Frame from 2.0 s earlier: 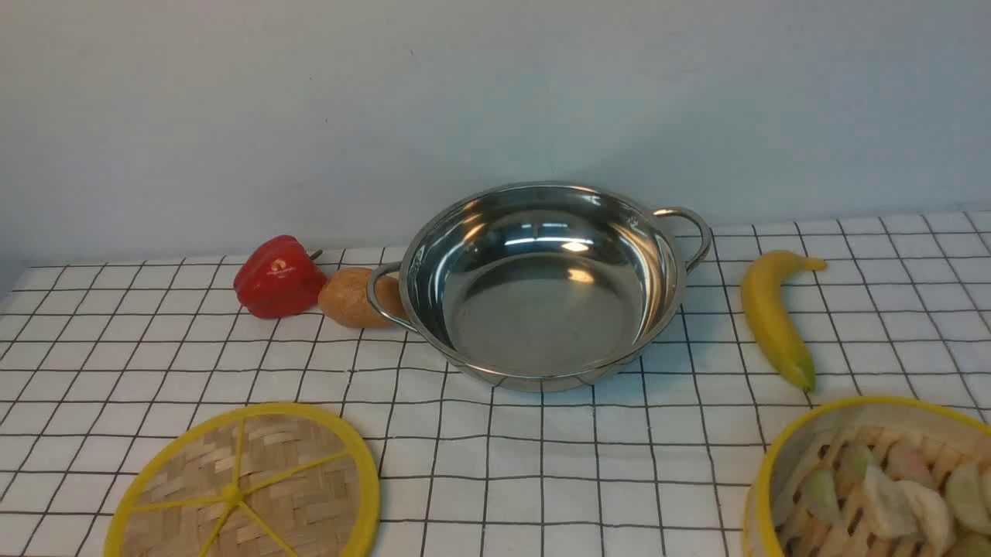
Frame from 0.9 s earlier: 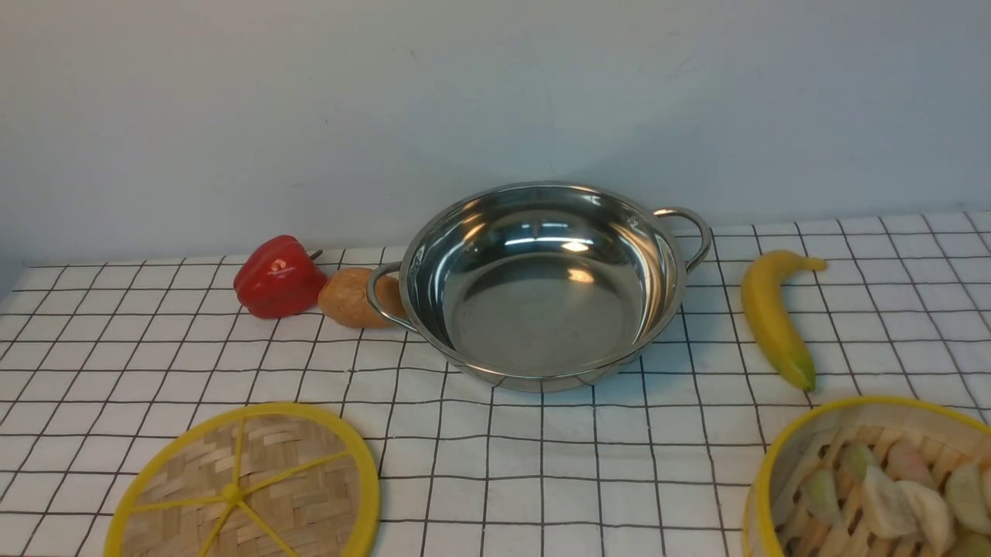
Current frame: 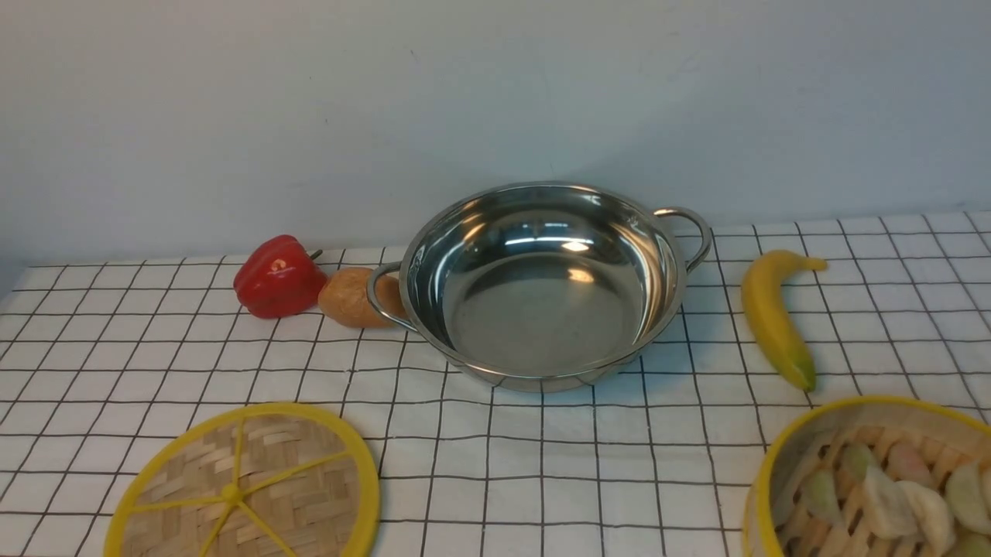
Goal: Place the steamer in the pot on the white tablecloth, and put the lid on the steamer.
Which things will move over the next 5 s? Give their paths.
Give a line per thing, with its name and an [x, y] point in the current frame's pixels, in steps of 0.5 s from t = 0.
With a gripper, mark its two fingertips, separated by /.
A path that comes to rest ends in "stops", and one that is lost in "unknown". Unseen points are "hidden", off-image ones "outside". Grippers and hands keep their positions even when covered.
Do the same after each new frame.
bamboo steamer with dumplings: [886, 501] [886, 501] [886, 501] [886, 501] [886, 501] [896, 499] [881, 362] [718, 202] [589, 228] [562, 252] [544, 256]
robot's right gripper: outside [959, 483]/[989, 466] [845, 470]/[882, 462] outside/[829, 537] outside outside [829, 485]/[837, 479] [667, 255]/[671, 247] [541, 318]/[543, 310] [555, 337]/[556, 329] [541, 335]/[541, 327]

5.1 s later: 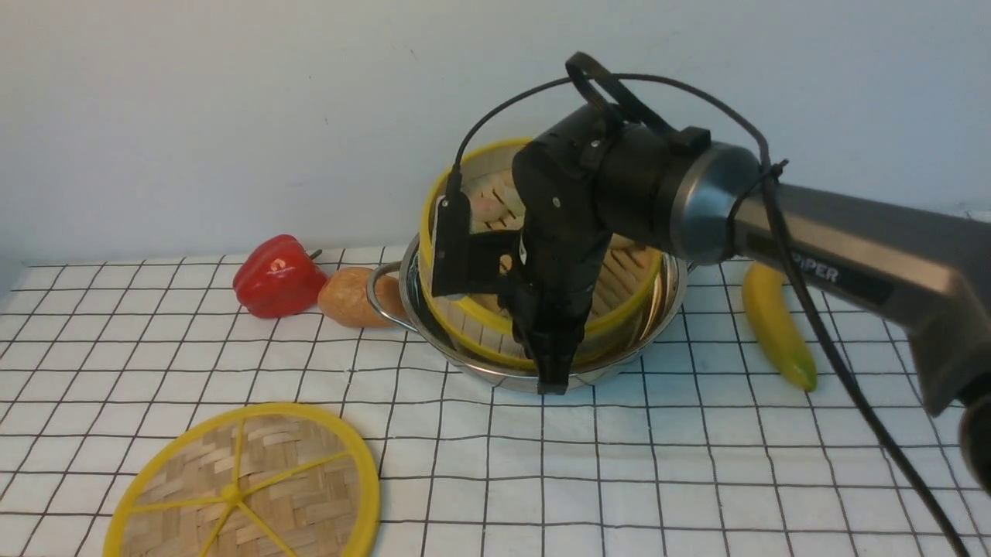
bamboo steamer with dumplings: [540, 257] [540, 263] [540, 288] stops
robot's right gripper: [539, 342]/[540, 334] [544, 350]/[545, 342] [554, 362]/[554, 340] [547, 306]/[548, 256] [542, 308]/[543, 259] [529, 332]/[537, 284] [482, 321]/[500, 276] [462, 221]/[483, 189] [576, 20]/[576, 20] outside outside

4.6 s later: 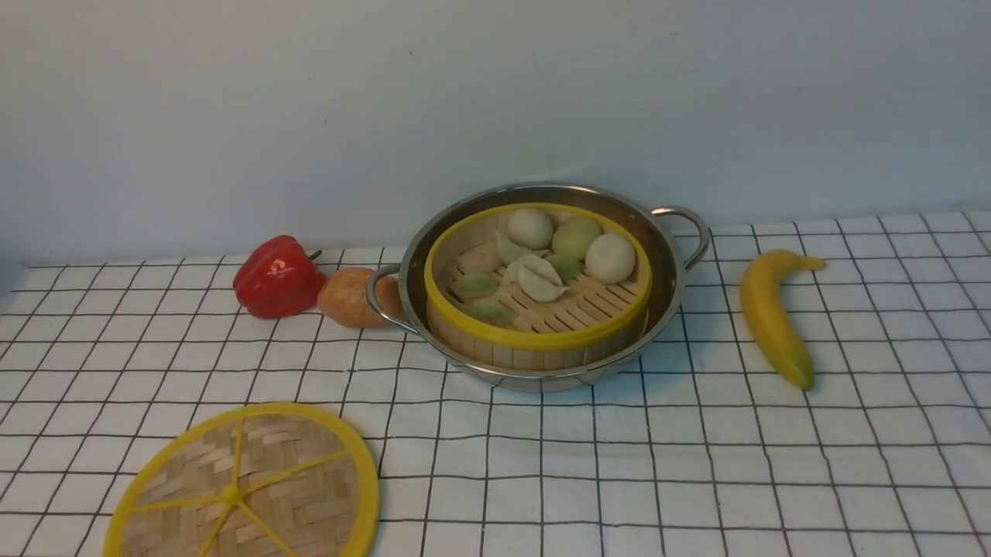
robot's left gripper: outside outside outside outside outside outside outside/[45, 547] outside/[21, 499] outside [163, 483]/[207, 502] [209, 492]/[247, 502]

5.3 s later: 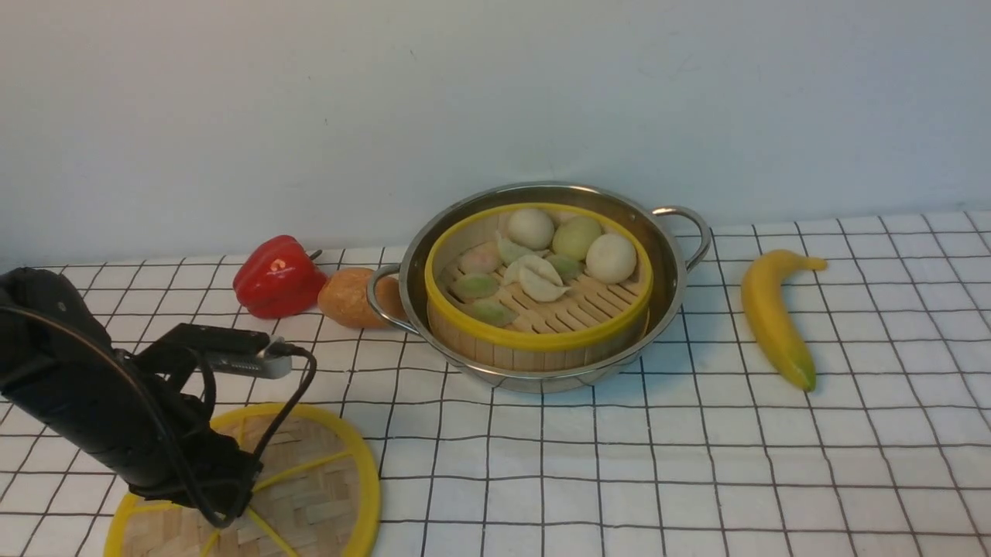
yellow-rimmed woven lid: [240, 501] [245, 453] [363, 352] [481, 250] [521, 235] [533, 252] [544, 259] [548, 242] [542, 212] [536, 200] [536, 220]
robot's left gripper: [226, 500]/[254, 507] [165, 383]/[181, 388] [372, 191]/[380, 204] [489, 194]/[493, 207] [506, 197]/[509, 209] [522, 226]/[524, 238] [538, 223]/[540, 236] [546, 206]/[549, 219] [524, 185]/[528, 198] [528, 170]/[533, 182] [528, 196]/[535, 207]

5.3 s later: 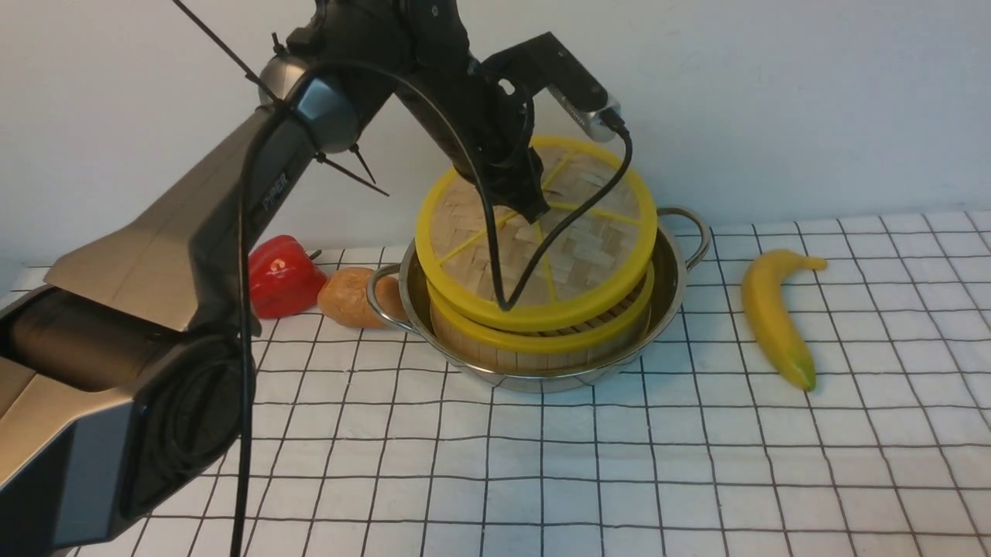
yellow-rimmed woven lid: [536, 234] [534, 255] [531, 275] [536, 272] [541, 270] stops
robot's left gripper: [525, 195]/[532, 206] [512, 202]/[521, 211] [522, 237]/[529, 248] [535, 233]/[541, 244] [537, 233]/[543, 244] [526, 219]/[547, 252] [530, 230]/[546, 250] [533, 228]/[550, 249] [515, 207]/[549, 248] [467, 119]/[508, 152] outside

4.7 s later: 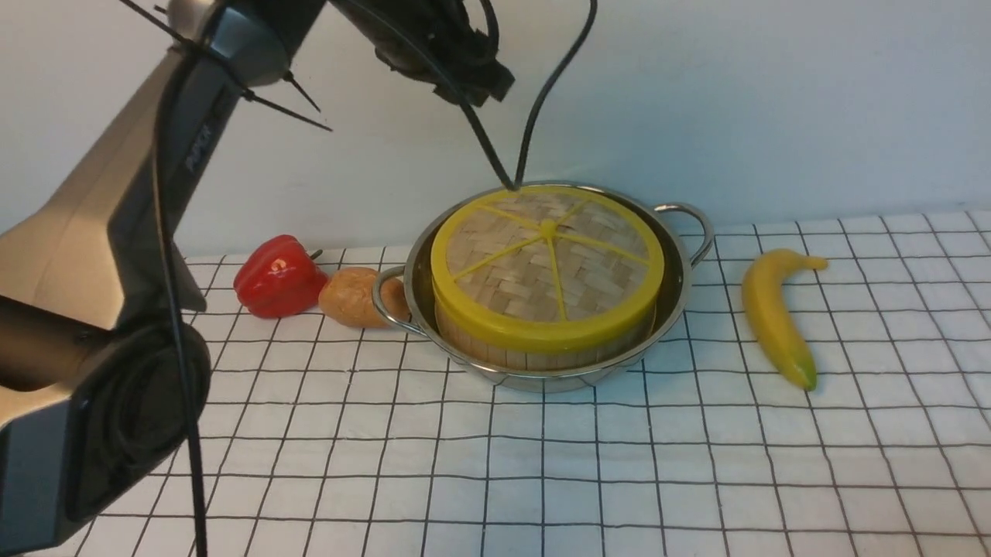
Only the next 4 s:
robot's left gripper: [449, 75]/[483, 96] outside outside outside outside outside outside stops

